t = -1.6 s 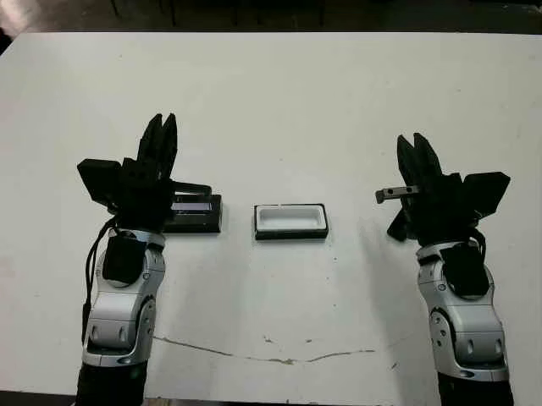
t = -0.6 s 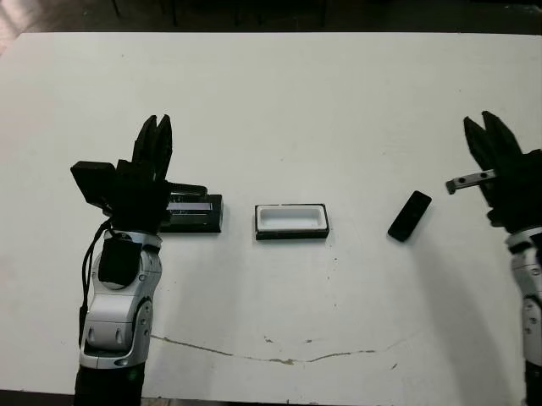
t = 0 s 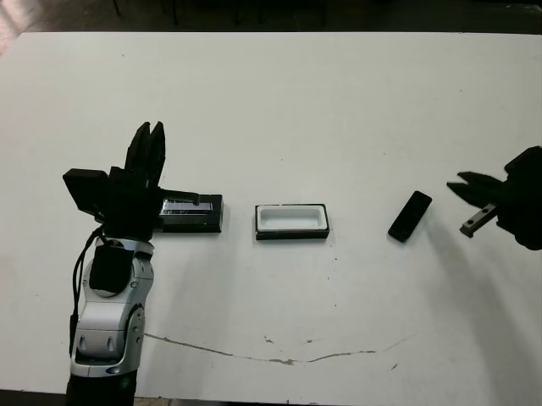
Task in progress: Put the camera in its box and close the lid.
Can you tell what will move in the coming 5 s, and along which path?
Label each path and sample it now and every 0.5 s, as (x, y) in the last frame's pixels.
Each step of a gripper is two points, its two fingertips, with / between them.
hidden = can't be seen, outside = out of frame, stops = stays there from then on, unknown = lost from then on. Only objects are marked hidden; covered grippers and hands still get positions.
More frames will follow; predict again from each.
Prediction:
small black camera: (409, 216) (409, 216) (409, 216) (404, 215) (396, 213) (388, 211) (383, 211) stops
left gripper: (147, 122)/(160, 122) (144, 125)/(157, 124) (141, 127)/(154, 127) (141, 130)/(153, 129) (142, 132)/(155, 132) stops
right gripper: (447, 184)/(457, 173) (443, 199)/(451, 189) (439, 214)/(445, 204) (428, 216)/(433, 206) (412, 209)/(416, 200) (397, 202)/(400, 194) (392, 191)/(396, 183) (390, 188)/(404, 177) (384, 193)/(413, 176) (379, 198)/(423, 176) (365, 209)/(421, 183)

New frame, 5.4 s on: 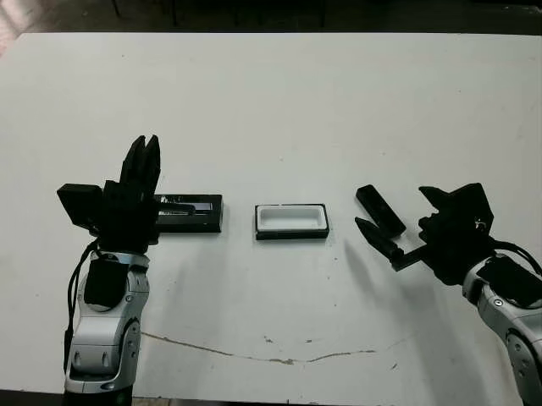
small black camera: (381, 211) (381, 211) (381, 211) (380, 211) (381, 201) (394, 156) (363, 162) (319, 181) (313, 191) (308, 206) (308, 206)
right gripper: (355, 218)/(419, 188) (358, 219)/(413, 196) (362, 221)/(406, 205) (367, 221)/(400, 211) (376, 212)/(400, 202) (392, 169)/(418, 157) (365, 173)/(383, 156) (327, 189)/(335, 167) (323, 199)/(324, 175) (322, 211)/(318, 189) (322, 212)/(318, 190)

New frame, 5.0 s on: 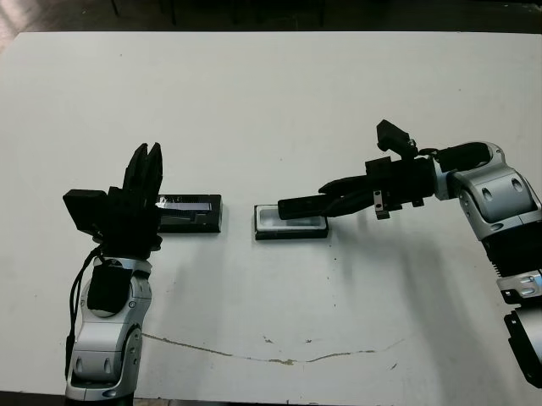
small black camera: (308, 206) (304, 209) (300, 212) (297, 214) (290, 217) stops
right gripper: (322, 212)/(318, 190) (318, 215)/(314, 192) (313, 219)/(310, 195) (310, 222)/(307, 198) (303, 224)/(302, 201) (300, 224)/(298, 201) (293, 215)/(298, 181) (300, 163)/(337, 97) (300, 164)/(338, 126) (298, 185)/(310, 168) (297, 206)/(304, 194)

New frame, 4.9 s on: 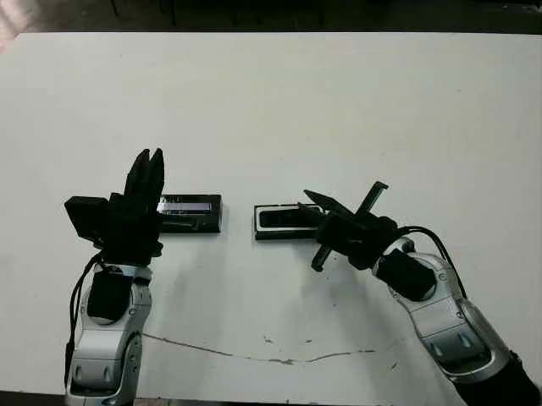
black box lid: (182, 213) (182, 213) (182, 213) (182, 213) (182, 213) (182, 213) (176, 226) (162, 240) (140, 247) (135, 249) (135, 249)
left gripper: (147, 149)/(160, 149) (149, 150)/(161, 149) (145, 142)/(158, 142) (192, 123)/(199, 131) (220, 139)/(223, 153) (207, 172)/(213, 182) (212, 213)/(210, 225) (205, 236)/(200, 247) (180, 252)/(173, 263) (188, 217)/(187, 230) (164, 201)/(176, 212)
right gripper: (297, 202)/(304, 190) (296, 220)/(302, 207) (329, 146)/(342, 136) (347, 131)/(360, 121) (358, 123)/(371, 113) (357, 129)/(369, 119) (355, 133)/(368, 124) stops

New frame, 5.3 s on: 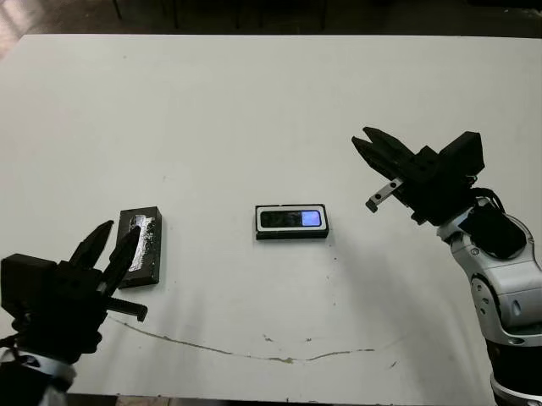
black box lid: (135, 249) (135, 249) (135, 249) (135, 249) (135, 249) (135, 249) (135, 247) (135, 246) (145, 217) (158, 181) (187, 163)
left gripper: (113, 221)/(139, 227) (109, 232)/(154, 235) (105, 243)/(169, 242) (102, 254)/(180, 250) (102, 264)/(181, 261) (105, 271)/(182, 264) (107, 272)/(173, 260) (109, 272)/(162, 255) (115, 237)/(166, 235) (123, 194)/(174, 211) (152, 164)/(193, 198)
right gripper: (352, 137)/(363, 128) (346, 141)/(357, 132) (340, 145)/(350, 136) (335, 149)/(345, 140) (335, 151)/(345, 140) (335, 153)/(345, 142) (337, 155)/(347, 146) (338, 158)/(349, 149) (342, 160)/(353, 151) (347, 160)/(357, 152) (360, 154)/(371, 146)

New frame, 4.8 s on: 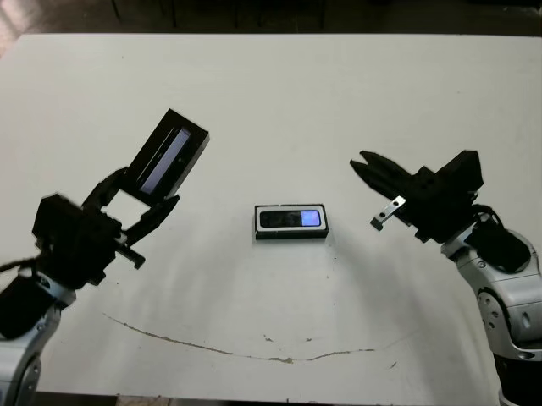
black box lid: (165, 159) (219, 170) (244, 191) (254, 203) (261, 205) (274, 210) (278, 210) (278, 206) (276, 208) (273, 210) (271, 212)
left gripper: (128, 168)/(179, 196) (189, 158)/(214, 201) (217, 171)/(231, 216) (226, 186)/(238, 228) (232, 194)/(241, 233) (245, 199)/(250, 240) (249, 199)/(254, 241) (247, 196)/(256, 239) (245, 198)/(254, 241) (243, 200)/(251, 242) (241, 201)/(249, 244)
right gripper: (350, 161)/(360, 152) (377, 144)/(387, 137) (384, 137)/(395, 129) (383, 139)/(394, 131) (382, 141)/(393, 133) (382, 142)/(393, 134) (381, 144)/(392, 136) (379, 146)/(390, 139) stops

